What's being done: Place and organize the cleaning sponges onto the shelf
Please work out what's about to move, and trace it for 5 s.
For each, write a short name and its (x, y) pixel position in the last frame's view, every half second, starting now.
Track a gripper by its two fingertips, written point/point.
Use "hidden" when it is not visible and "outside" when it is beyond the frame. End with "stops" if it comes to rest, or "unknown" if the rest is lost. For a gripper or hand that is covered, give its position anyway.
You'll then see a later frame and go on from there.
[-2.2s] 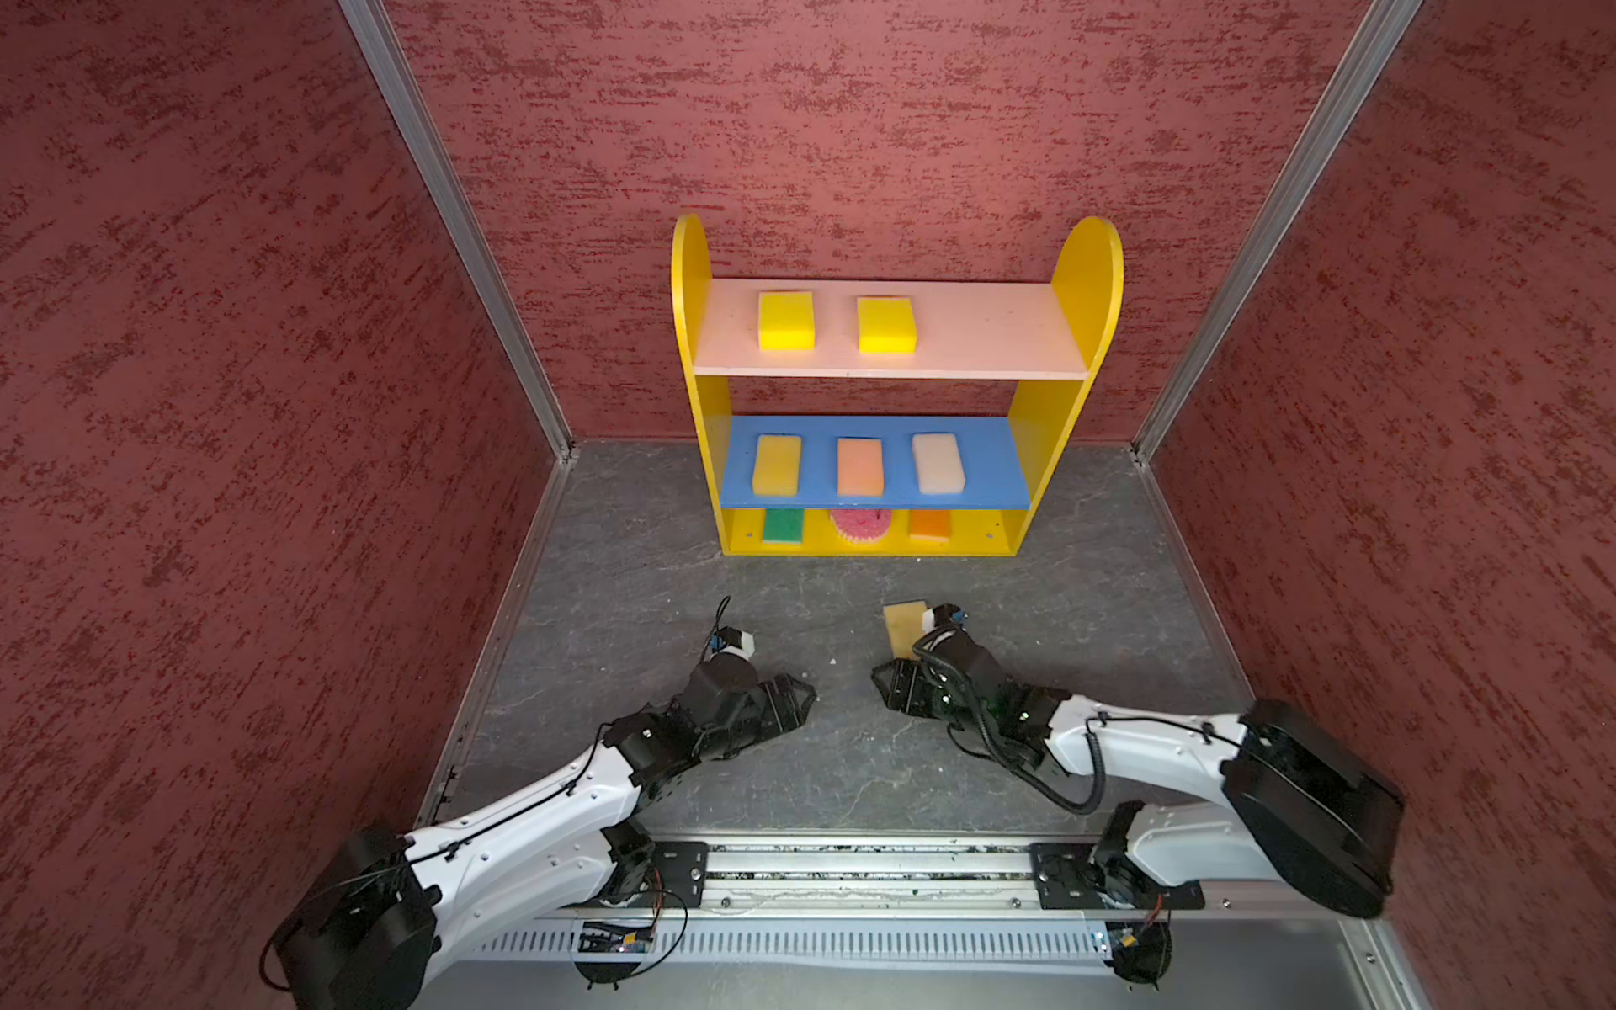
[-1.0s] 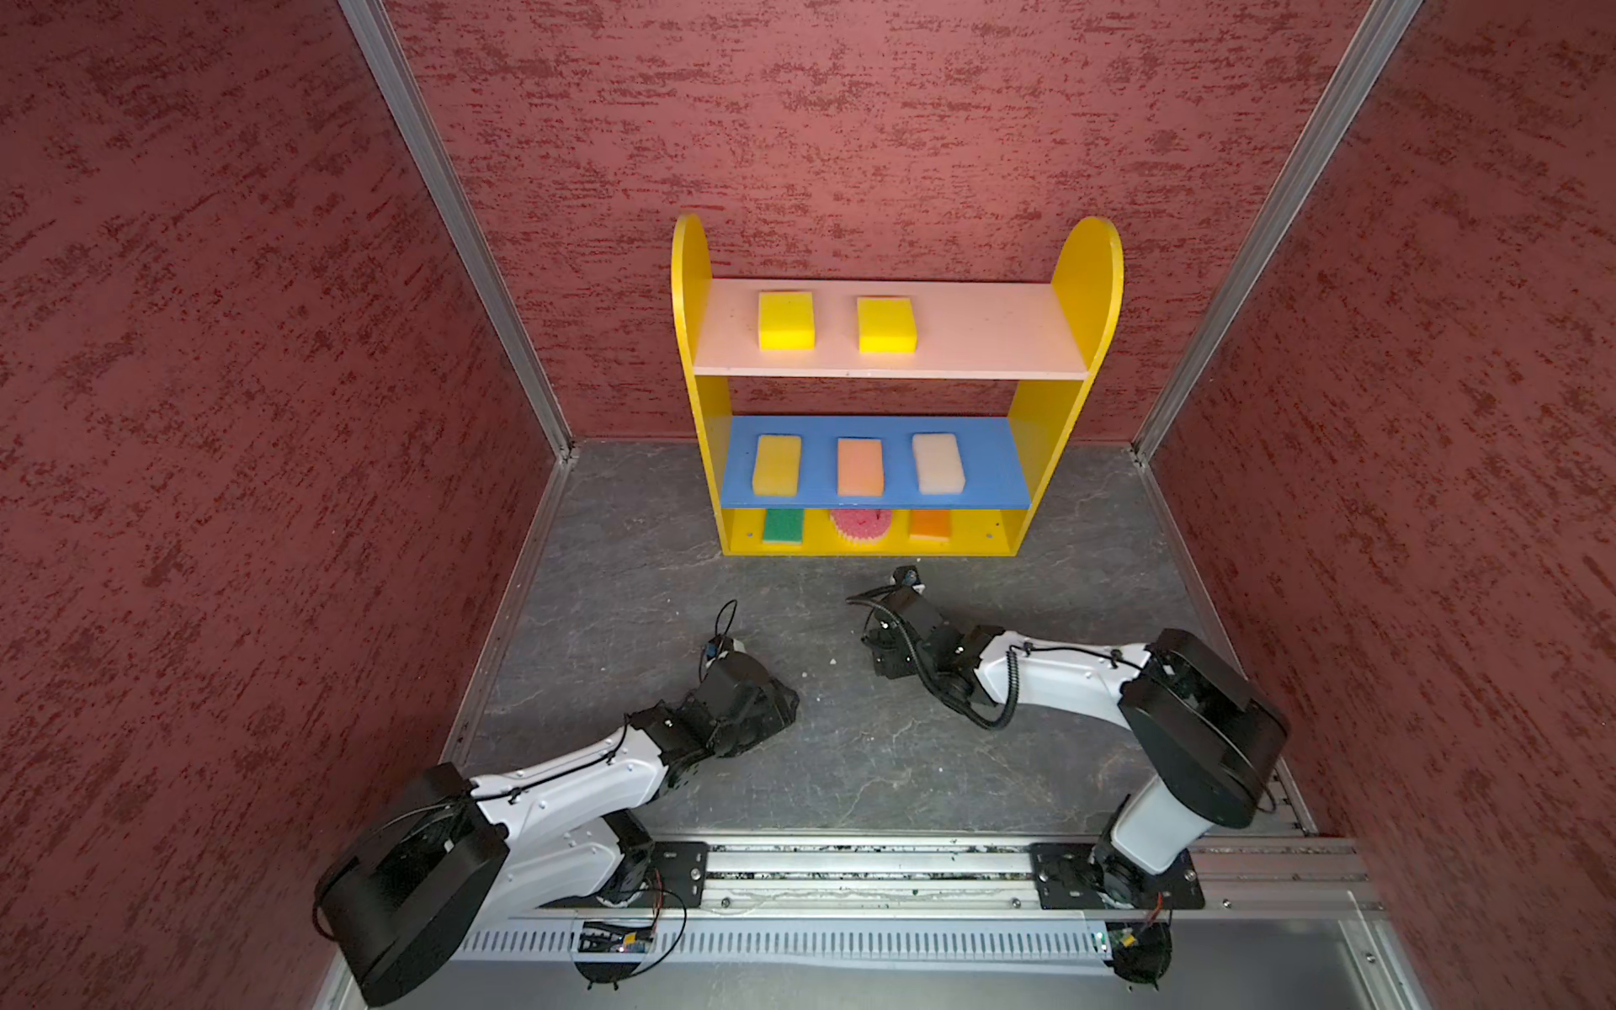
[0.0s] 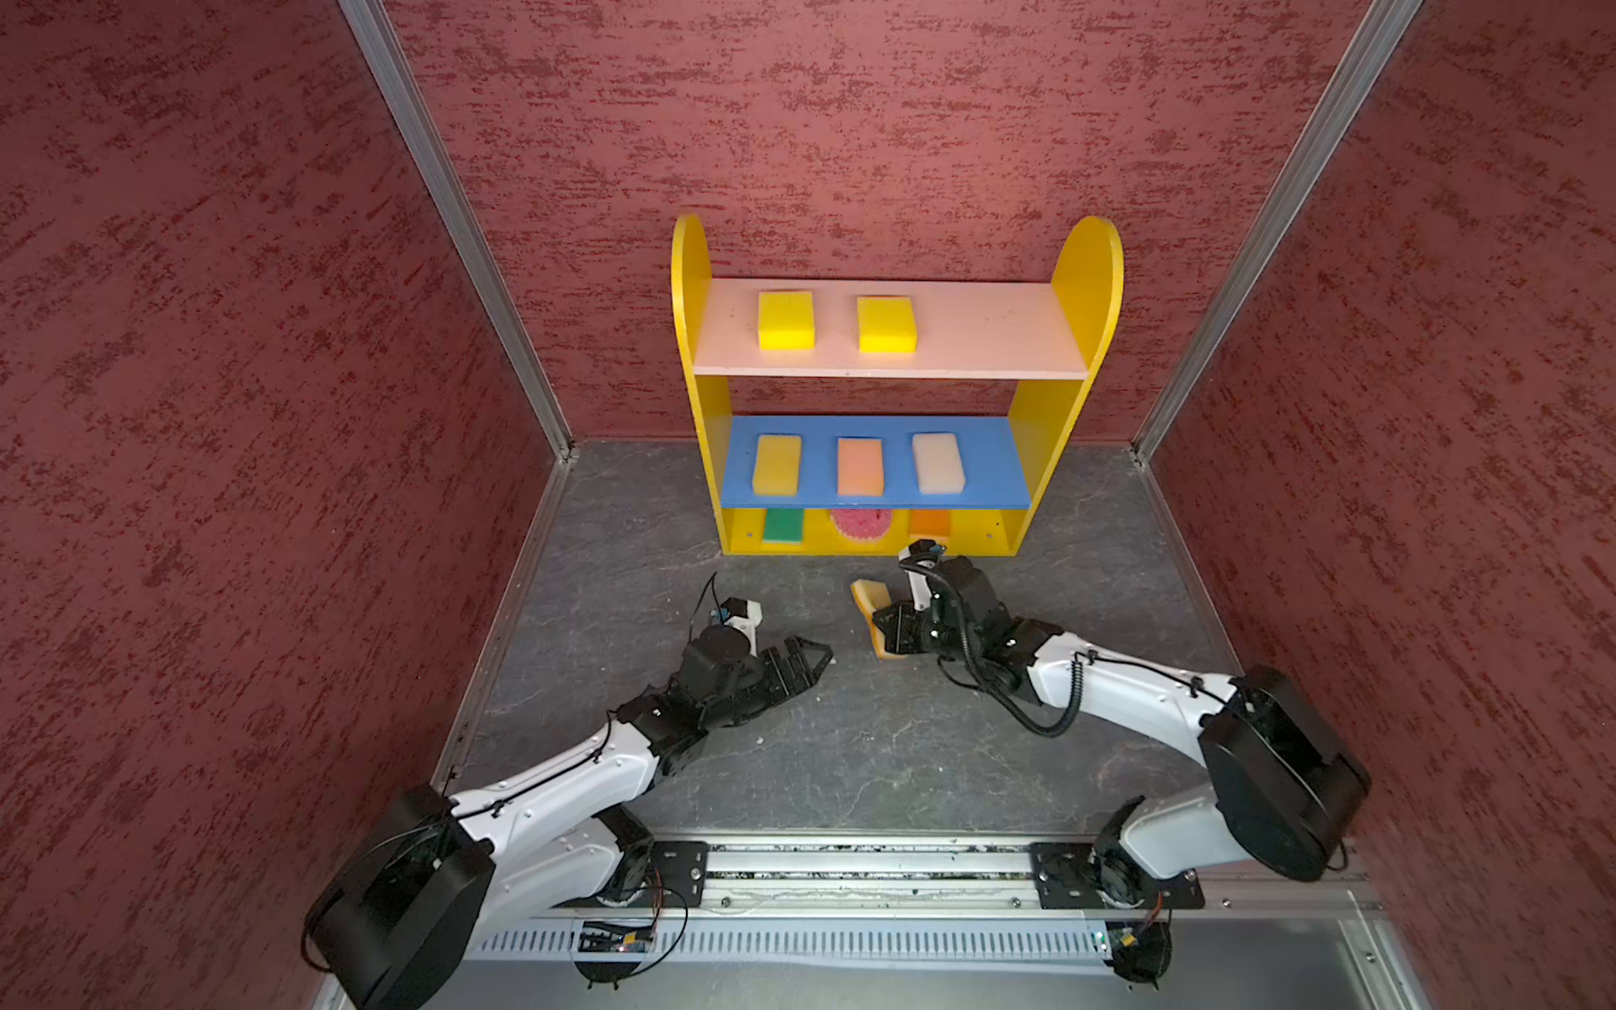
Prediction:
orange sponge: (876, 619) (831, 590) (831, 555) (833, 534) (823, 531) (808, 530) (805, 530) (805, 529) (804, 528) (845, 475) (943, 365)
robot's left gripper: (791, 675)/(830, 653) (801, 621)/(825, 612) (822, 555)/(828, 556) (830, 535)/(827, 538) (818, 533)/(817, 533) (799, 532)/(799, 533) (801, 531)/(801, 532) (802, 529)/(802, 529) (800, 528)/(801, 528) (786, 534)/(797, 534) (704, 570)/(739, 571)
robot's right gripper: (872, 621)/(872, 621) (832, 588)/(832, 588) (838, 547)/(838, 547) (842, 532)/(842, 532) (858, 529)/(839, 532) (861, 532)/(862, 530) (834, 533)/(847, 528) (854, 532)/(870, 522) (828, 549)/(837, 545) (842, 535)/(843, 534) (984, 383)/(986, 383)

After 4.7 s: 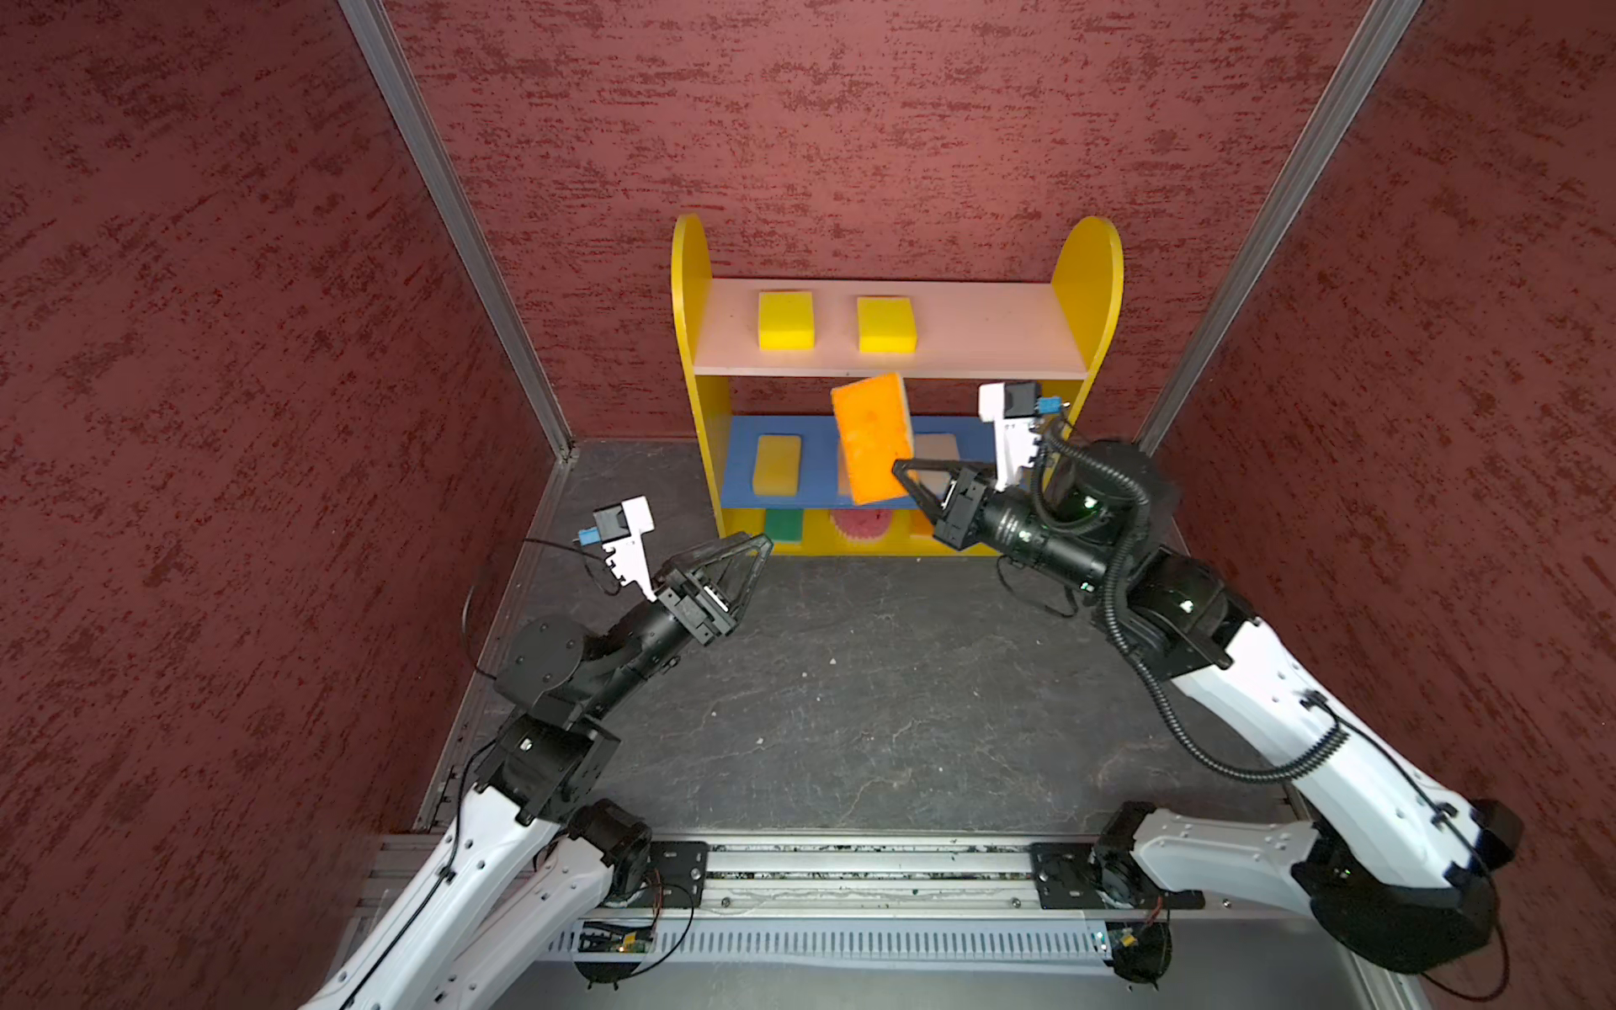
orange sponge: (874, 439) (990, 316) (992, 295) (977, 316) (992, 326) stops
robot's left gripper: (749, 535)/(769, 539) (693, 590)/(735, 586) (692, 603)/(737, 595) (695, 605)/(739, 595) (702, 605)/(748, 592) stops
robot's right gripper: (896, 467)/(897, 466) (999, 346)/(1001, 346) (1008, 315)/(1009, 315) (997, 332)/(998, 333) (1011, 340)/(1017, 344) (1015, 330)/(1044, 344) (1010, 344)/(1034, 354) (1013, 365)/(1013, 365) (1007, 358)/(1007, 358) (1007, 357)/(1007, 357) (1014, 345)/(1014, 345)

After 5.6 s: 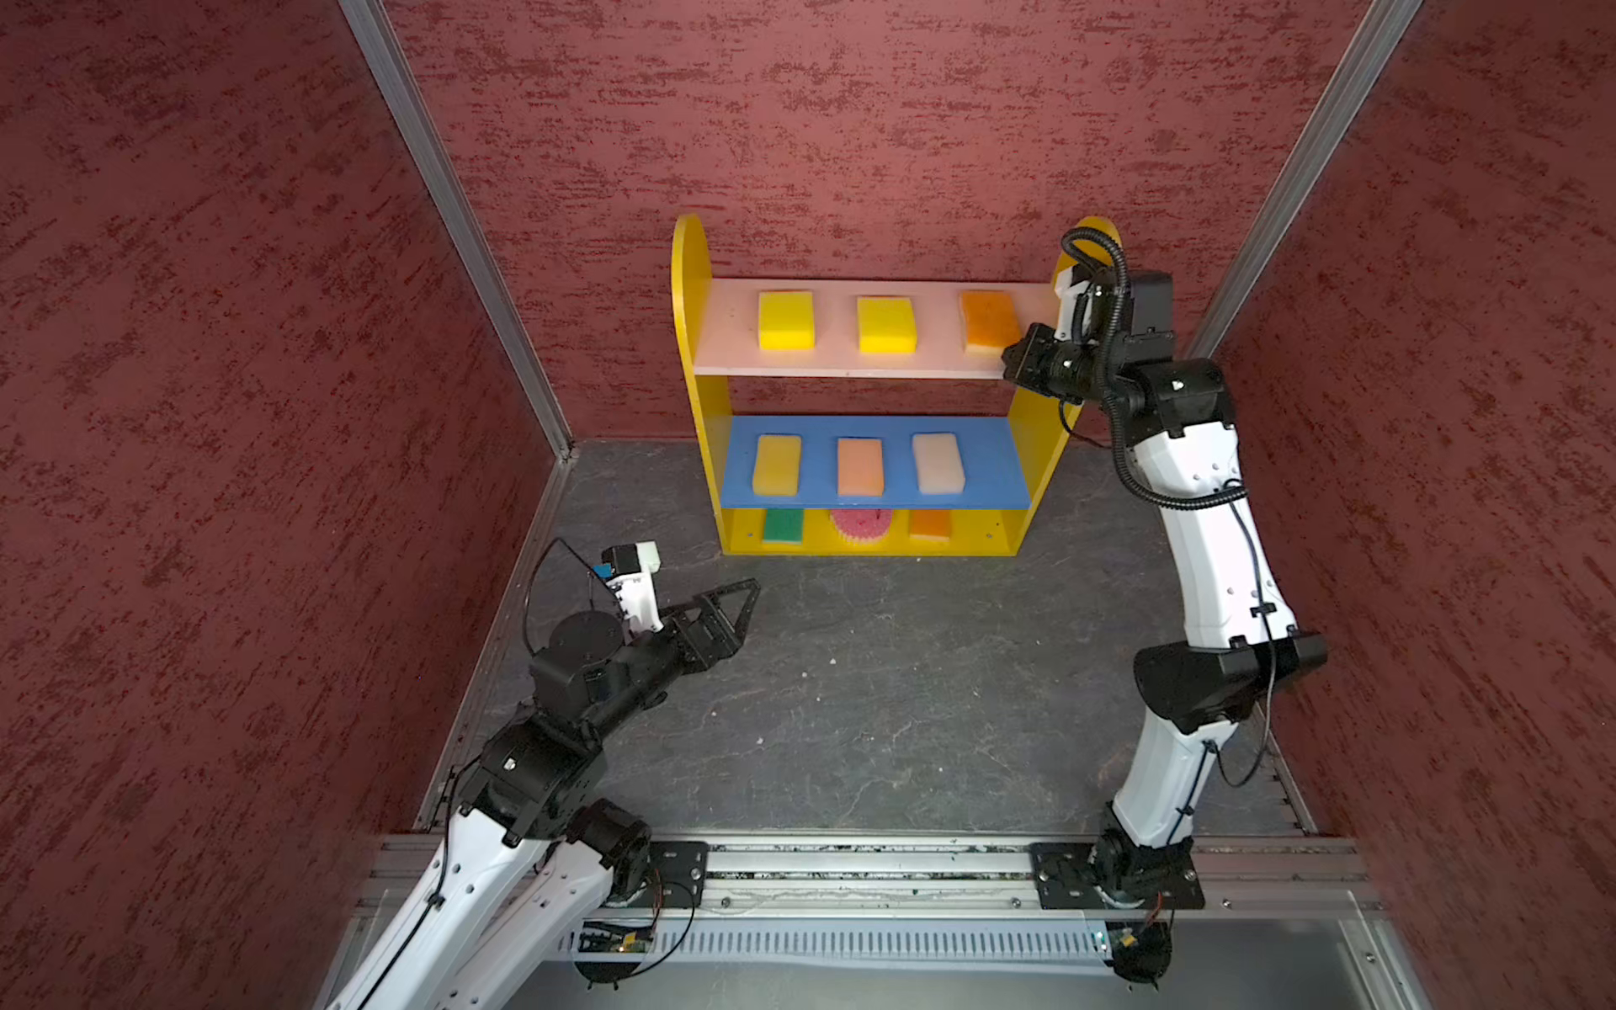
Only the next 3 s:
robot's left gripper: (714, 600)/(757, 585) (672, 573)/(728, 563) (631, 578)/(701, 567) (630, 589)/(699, 587) (624, 591)/(686, 586) (627, 574)/(686, 568) (626, 567)/(685, 561)
robot's right gripper: (1012, 352)/(1012, 352) (1002, 388)/(1027, 397) (1002, 518)/(1058, 523) (1035, 573)/(1098, 585) (1064, 586)/(1128, 602) (1089, 563)/(1149, 585) (1069, 565)/(1128, 580)

